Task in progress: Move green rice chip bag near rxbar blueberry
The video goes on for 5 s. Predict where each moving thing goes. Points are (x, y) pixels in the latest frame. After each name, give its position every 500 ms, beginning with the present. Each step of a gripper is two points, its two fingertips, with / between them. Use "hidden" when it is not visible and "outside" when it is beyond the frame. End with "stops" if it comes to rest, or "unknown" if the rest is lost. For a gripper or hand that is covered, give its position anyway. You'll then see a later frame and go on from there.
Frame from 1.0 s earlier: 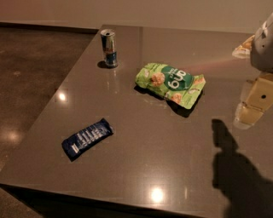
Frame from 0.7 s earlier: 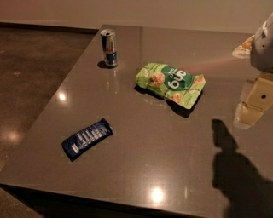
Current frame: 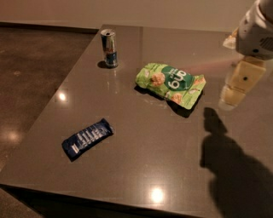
green rice chip bag: (171, 84) (171, 84) (171, 84) (171, 84) (171, 84) (171, 84) (171, 84) (170, 85) (167, 88) (164, 97) (154, 105)
robot gripper: (225, 106)/(224, 44) (208, 90)/(215, 39) (198, 84)/(210, 41) (191, 84)/(205, 46) (183, 90)/(197, 54) (178, 94)/(190, 60) (177, 93)/(184, 71) (177, 90)/(179, 79) (177, 88)/(177, 79) (173, 92)/(171, 82) (163, 98)/(160, 86)

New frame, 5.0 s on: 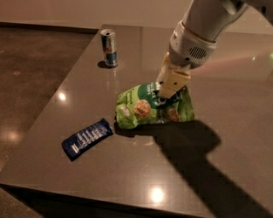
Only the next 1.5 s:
green rice chip bag: (154, 105) (151, 108) (152, 112) (156, 115)
robot gripper: (163, 98)/(160, 86) (158, 100)/(154, 88) (159, 107)/(151, 78) (162, 113)/(150, 67)

